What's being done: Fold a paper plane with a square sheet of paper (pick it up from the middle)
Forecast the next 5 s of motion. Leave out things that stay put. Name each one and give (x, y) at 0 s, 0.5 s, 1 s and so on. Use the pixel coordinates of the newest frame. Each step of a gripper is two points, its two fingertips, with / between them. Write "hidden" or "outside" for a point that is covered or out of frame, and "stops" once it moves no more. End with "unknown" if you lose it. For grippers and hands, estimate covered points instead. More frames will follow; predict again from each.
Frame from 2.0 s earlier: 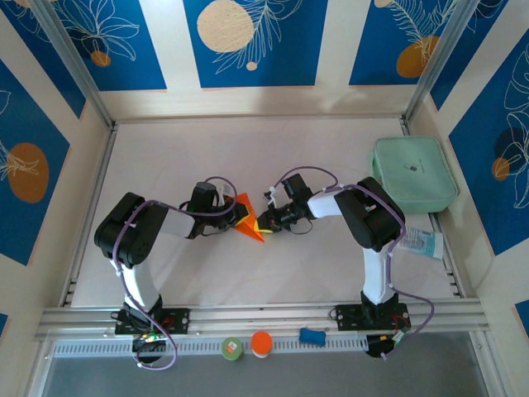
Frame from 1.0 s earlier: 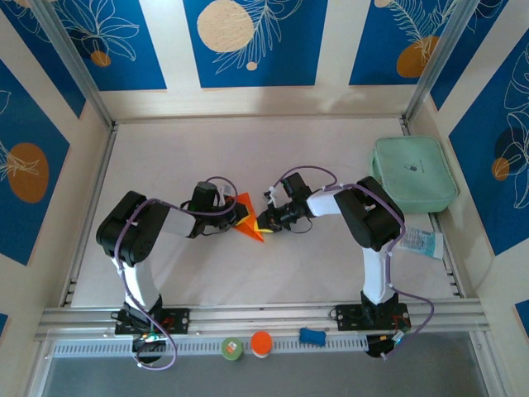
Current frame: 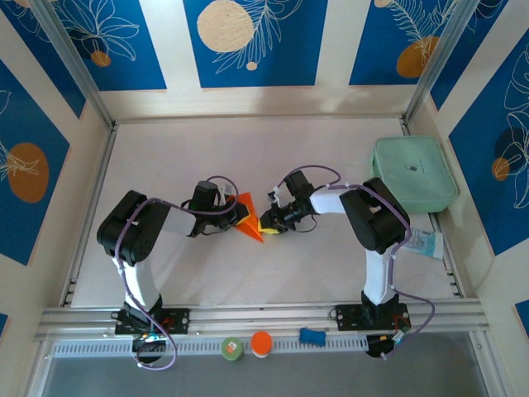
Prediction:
robot's right gripper: (260, 230)/(263, 231) (263, 224)/(266, 225) (253, 229)/(254, 229) (255, 233)/(255, 233) (256, 234)/(257, 234) (257, 235)/(257, 235) (262, 240)/(263, 240) (263, 243)/(264, 243) (261, 232)/(262, 232) (259, 243)/(260, 243) (259, 244)/(260, 244)

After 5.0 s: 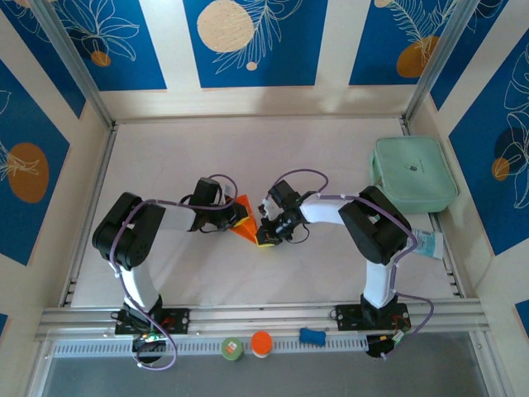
robot's left gripper: (246, 218)/(248, 216) (246, 218)/(248, 216) (247, 218)/(249, 216) (246, 213)/(249, 211) (244, 213)/(247, 211) (244, 213)/(247, 211) (244, 213)/(247, 211) (244, 213)/(247, 211) (233, 203)/(237, 201) (221, 192)/(225, 190) (235, 197)/(239, 195)
robot's right gripper: (259, 244)/(260, 244) (252, 232)/(252, 232) (255, 238)/(255, 238) (257, 240)/(258, 240) (257, 240)/(258, 240) (257, 234)/(258, 235) (252, 232)/(252, 232) stops

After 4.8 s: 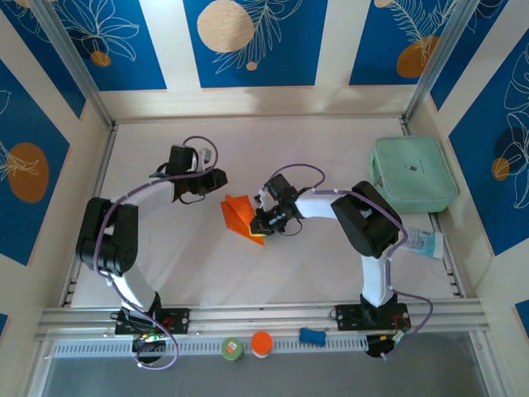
robot's left gripper: (224, 183)/(228, 181) (247, 210)/(249, 209) (245, 219)/(248, 218) (240, 215)/(243, 214) (227, 201)/(229, 200) (219, 187)/(222, 185) (241, 209)/(242, 208) stops
robot's right gripper: (253, 234)/(253, 234) (253, 234)/(253, 234) (253, 234)/(253, 234) (254, 236)/(254, 236) (254, 235)/(254, 235) (254, 235)/(254, 235) (254, 235)/(254, 235) (255, 233)/(255, 233) (248, 225)/(248, 225) (255, 234)/(255, 234) (271, 249)/(271, 249)

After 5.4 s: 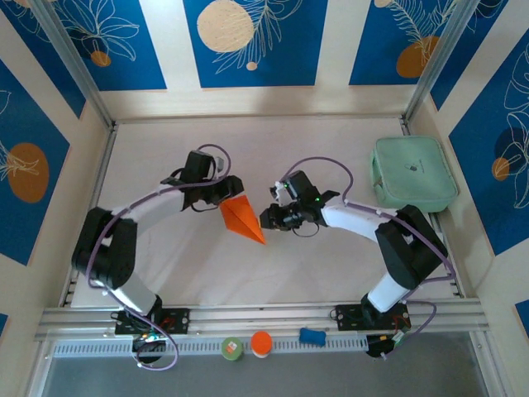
orange folded paper: (241, 218) (241, 218) (241, 218) (242, 202) (242, 196) (243, 195) (242, 193) (228, 191) (197, 189) (205, 190) (210, 194)
robot's left gripper: (232, 195)/(241, 189) (211, 216)/(226, 204) (206, 217)/(222, 202) (214, 205)/(229, 193) (237, 192)/(244, 185) (241, 186)/(245, 181) (243, 184)/(244, 183) (233, 181)/(234, 181) (211, 181)/(212, 181) (215, 186)/(216, 186) (221, 192)/(224, 194)
robot's right gripper: (262, 225)/(267, 225) (253, 214)/(260, 215) (249, 214)/(251, 214) (249, 199)/(249, 199) (250, 190)/(250, 190) (250, 186)/(250, 186) (253, 185)/(254, 186) (275, 175)/(284, 181) (294, 179)/(306, 184) (311, 179)/(324, 185) (313, 182)/(326, 188)

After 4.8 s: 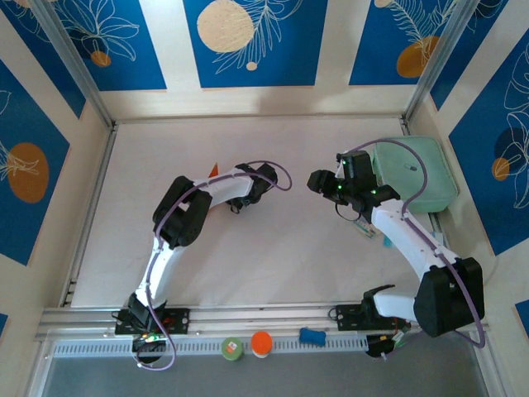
orange folded paper: (210, 190) (210, 200) (220, 202) (222, 201) (233, 201) (245, 207) (257, 214) (263, 219) stops
robot's left gripper: (218, 191)/(220, 193) (229, 198)/(236, 201) (240, 207)/(253, 209) (214, 204)/(229, 201) (225, 205)/(237, 202) (255, 220)/(266, 217) (257, 218)/(263, 216) (251, 225)/(254, 224) (250, 227)/(252, 226) (250, 227)/(254, 225) (247, 230)/(249, 229)
robot's right gripper: (313, 182)/(326, 188) (314, 182)/(327, 188) (313, 185)/(328, 193) (310, 187)/(325, 196) (308, 188)/(324, 196) (291, 204)/(301, 211) (276, 211)/(280, 214) (273, 213)/(278, 215) (279, 211)/(289, 219) (274, 223)/(284, 230) (273, 222)/(283, 228)

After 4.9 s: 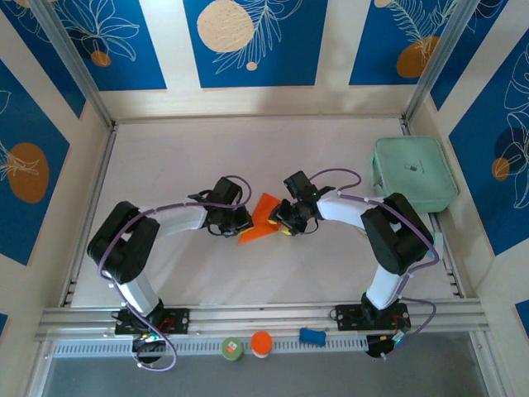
orange folded paper: (263, 218) (263, 218) (262, 217) (261, 217) (260, 217) (260, 216) (260, 215) (272, 213) (277, 215) stops
robot's left gripper: (248, 228)/(251, 226) (248, 230)/(249, 229) (248, 230)/(249, 229) (248, 230)/(250, 228) (247, 230)/(249, 228) (247, 230)/(249, 228) (245, 230)/(248, 227) (236, 218)/(248, 214) (249, 213)/(266, 226) (266, 224)/(274, 237) (269, 221)/(274, 228)
robot's right gripper: (273, 222)/(283, 228) (273, 222)/(283, 229) (271, 224)/(282, 231) (270, 219)/(280, 226) (269, 218)/(278, 225) (269, 221)/(275, 225) (270, 221)/(270, 221) (280, 216)/(280, 216) (285, 218)/(285, 218) stops

